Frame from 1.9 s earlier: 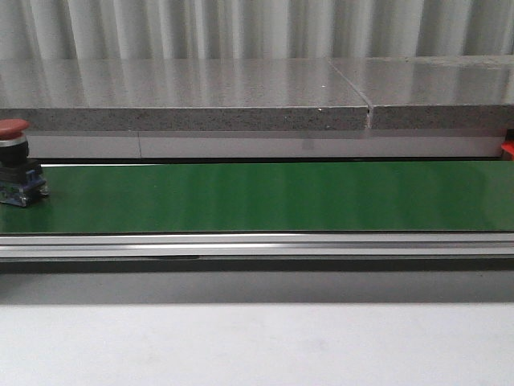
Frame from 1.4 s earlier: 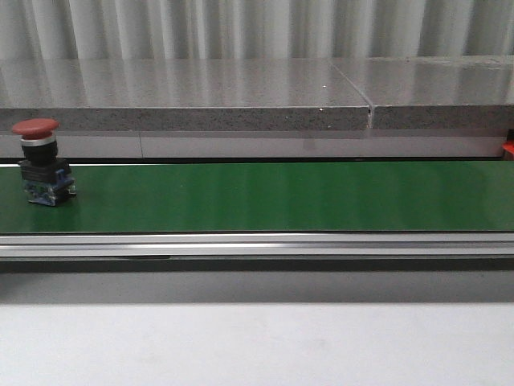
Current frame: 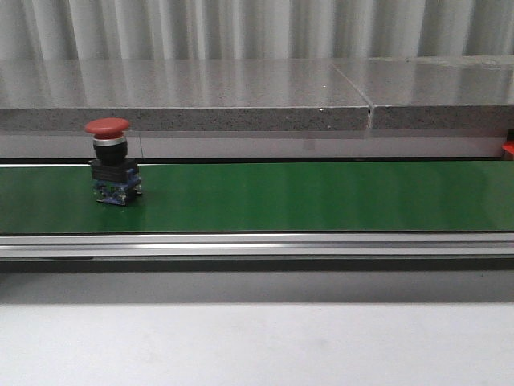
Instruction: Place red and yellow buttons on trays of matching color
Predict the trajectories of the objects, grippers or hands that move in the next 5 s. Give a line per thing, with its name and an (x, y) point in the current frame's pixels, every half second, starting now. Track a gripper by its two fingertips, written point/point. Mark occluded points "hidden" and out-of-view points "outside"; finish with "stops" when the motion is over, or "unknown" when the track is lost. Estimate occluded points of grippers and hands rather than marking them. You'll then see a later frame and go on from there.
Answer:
red mushroom push button: (113, 162) (138, 162) (163, 161) (191, 161) (217, 160) (243, 160) (269, 160) (293, 160) (317, 160) (342, 159) (365, 159)
yellow mushroom push button: hidden hidden hidden hidden hidden hidden (28, 162) (50, 162) (73, 162) (98, 162) (120, 161)

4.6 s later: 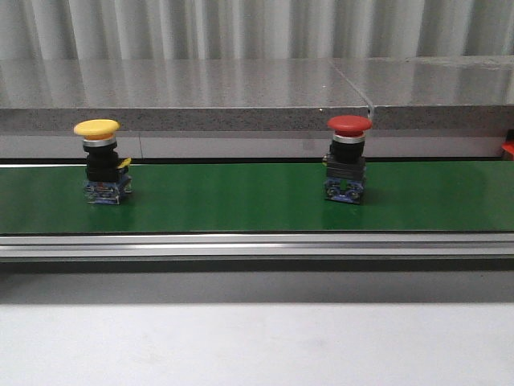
red mushroom push button: (347, 159) (370, 159) (394, 159) (418, 158) (433, 158) hidden hidden hidden hidden hidden hidden
yellow mushroom push button: (103, 162) (124, 161) (150, 161) (177, 161) (204, 161) (230, 160) (256, 160) (280, 159) (307, 159) (332, 159) (358, 159)
black robot gripper: outside (433, 96)/(501, 101) (418, 120)/(477, 122) (411, 139)/(460, 137) (406, 150)/(450, 146) outside outside outside outside outside outside

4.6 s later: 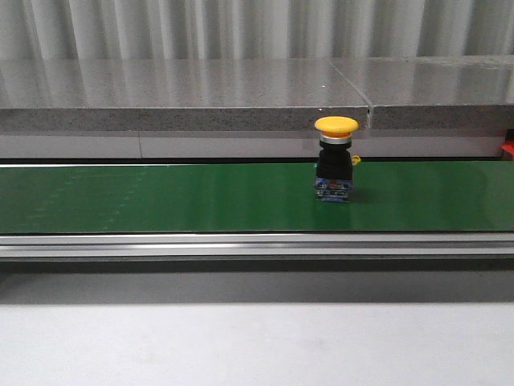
yellow mushroom push button: (337, 159) (363, 159) (388, 158) (412, 158) (437, 158) (464, 158) (489, 159) hidden hidden hidden hidden
black robot gripper: outside outside outside outside (471, 113)/(512, 114) (462, 138)/(509, 138) (454, 158)/(497, 154) outside outside outside outside

